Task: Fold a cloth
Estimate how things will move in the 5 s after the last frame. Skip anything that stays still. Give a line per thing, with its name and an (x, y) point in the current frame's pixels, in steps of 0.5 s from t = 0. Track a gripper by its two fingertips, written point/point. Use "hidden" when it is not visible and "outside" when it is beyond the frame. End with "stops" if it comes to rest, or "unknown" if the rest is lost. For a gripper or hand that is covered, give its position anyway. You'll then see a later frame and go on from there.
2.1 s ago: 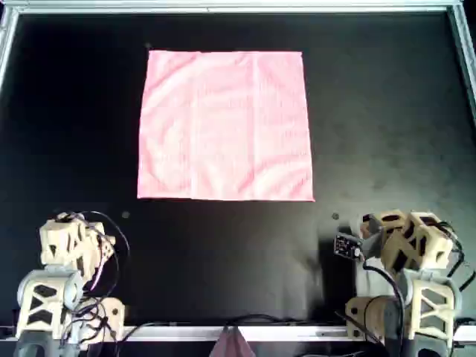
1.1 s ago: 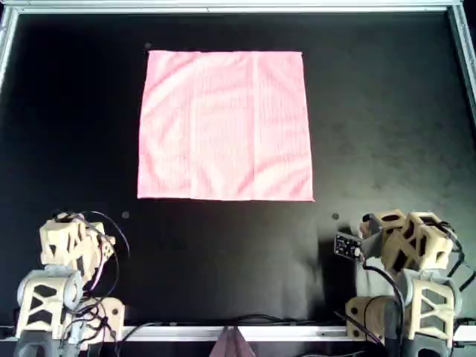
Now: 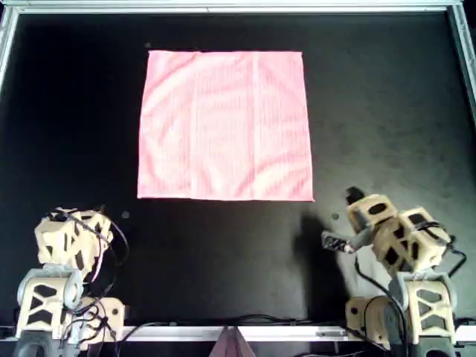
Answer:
left gripper: (98, 208)/(103, 213) (118, 204)/(123, 210) (130, 199)/(134, 212) (137, 193)/(140, 207) (140, 189)/(143, 201) (142, 186)/(145, 195) (143, 185)/(146, 192) (144, 183)/(147, 188) (144, 183)/(147, 187) (144, 183)/(147, 187) (146, 178)/(149, 182)
right gripper: (351, 189)/(348, 196) (332, 191)/(332, 204) (329, 202)/(319, 219) (317, 189)/(304, 204) (311, 183)/(302, 194) (308, 181)/(303, 187) (305, 176)/(301, 181) (304, 176)/(300, 181) (303, 175)/(300, 179) (301, 172)/(298, 176) (302, 169)/(299, 174)

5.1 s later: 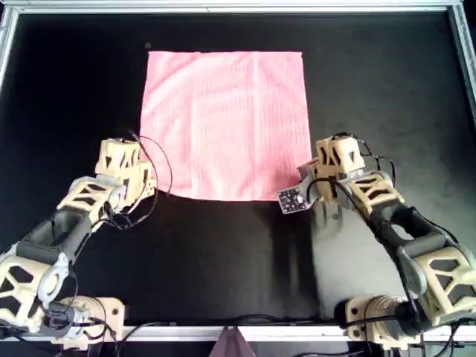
pink cloth: (225, 126) (228, 129) (227, 141) (226, 125) (226, 114) (226, 107) stops
left gripper: (147, 177)/(150, 181) (147, 178)/(150, 181) (141, 195)/(144, 199) (145, 147)/(148, 151) (146, 110)/(149, 114) (147, 88)/(150, 92) (147, 81)/(151, 89) (142, 76)/(148, 86) (124, 75)/(131, 85) (75, 104)/(85, 117) (70, 168)/(80, 183)
right gripper: (302, 169)/(299, 173) (306, 176)/(303, 181) (311, 193)/(308, 197) (303, 150)/(300, 155) (301, 110)/(298, 115) (296, 88)/(293, 93) (300, 80)/(296, 90) (310, 70)/(305, 84) (329, 59)/(325, 75) (375, 78)/(372, 96) (381, 174)/(376, 190)

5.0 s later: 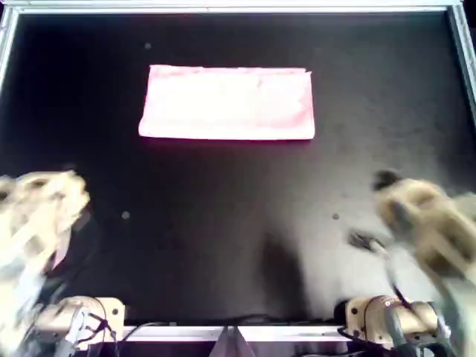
pink cloth: (228, 103) (228, 103) (228, 103) (228, 103) (228, 103) (228, 103) (228, 103) (228, 103) (228, 103) (228, 104) (230, 117)
left gripper: (70, 168)/(80, 183) (104, 189)/(111, 198) (108, 194)/(113, 203) (117, 180)/(122, 189) (131, 154)/(135, 164) (140, 134)/(144, 144) (143, 128)/(146, 135) (144, 127)/(147, 131) (145, 124)/(148, 128) (147, 125)/(150, 129) (150, 142)/(153, 146)
right gripper: (381, 174)/(376, 190) (347, 188)/(343, 204) (346, 188)/(340, 205) (323, 175)/(319, 191) (308, 149)/(303, 163) (305, 130)/(300, 144) (303, 125)/(299, 136) (303, 126)/(299, 132) (303, 123)/(300, 128) (305, 121)/(302, 125) (309, 129)/(306, 134)

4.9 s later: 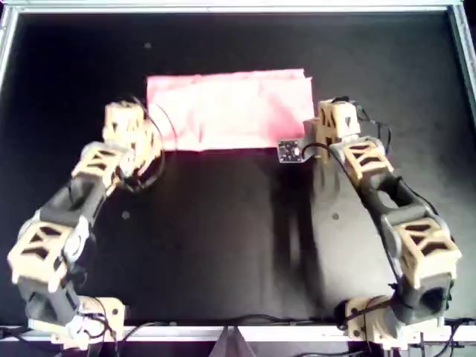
pink cloth: (230, 112) (231, 137) (236, 155) (238, 169) (239, 172) (239, 174) stops
left gripper: (151, 137)/(154, 141) (148, 162)/(151, 166) (149, 182)/(152, 186) (151, 197)/(154, 200) (152, 199)/(155, 204) (146, 193)/(152, 206) (111, 181)/(118, 196) (93, 190)/(99, 201) (91, 193)/(97, 202) stops
right gripper: (307, 125)/(304, 129) (315, 147)/(312, 152) (324, 166)/(321, 171) (328, 182)/(325, 187) (330, 182)/(324, 194) (338, 180)/(333, 197) (343, 191)/(335, 211) (344, 192)/(335, 214) (340, 193)/(331, 212) (335, 195)/(325, 211) (329, 190)/(321, 202)

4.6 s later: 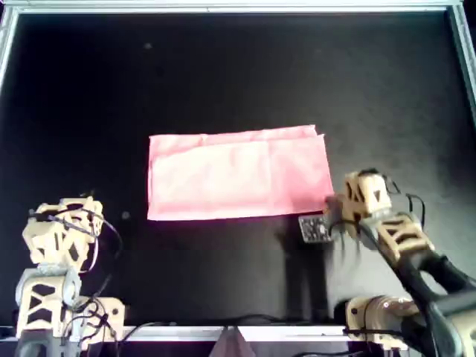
pink cloth: (239, 175) (235, 174) (230, 174) (225, 173) (222, 169) (202, 169) (189, 171) (183, 174) stops
right gripper: (334, 196)/(324, 210) (327, 188)/(320, 200) (321, 181)/(315, 190) (314, 174)/(310, 179) (308, 147)/(304, 152) (235, 153)/(233, 158) (183, 171)/(182, 176) (159, 186)/(158, 192) (158, 183)/(162, 193) (160, 175)/(168, 188) (259, 157)/(261, 171)

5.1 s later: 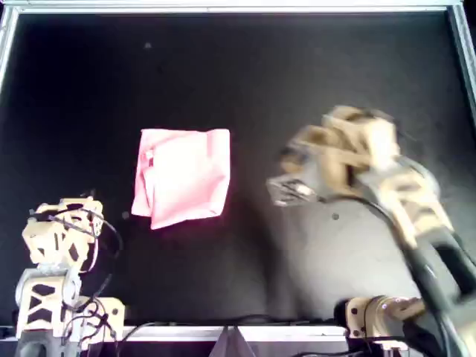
left gripper: (91, 193)/(97, 202) (98, 193)/(104, 202) (100, 193)/(105, 202) (100, 198)/(105, 206) (98, 210)/(103, 217) (96, 222)/(101, 228) (95, 230)/(100, 235) stops
right gripper: (283, 152)/(284, 167) (360, 182)/(362, 198) (368, 179)/(367, 194) (373, 182)/(369, 196) (371, 195)/(368, 207) (370, 209)/(367, 218) (369, 216)/(366, 225) stops

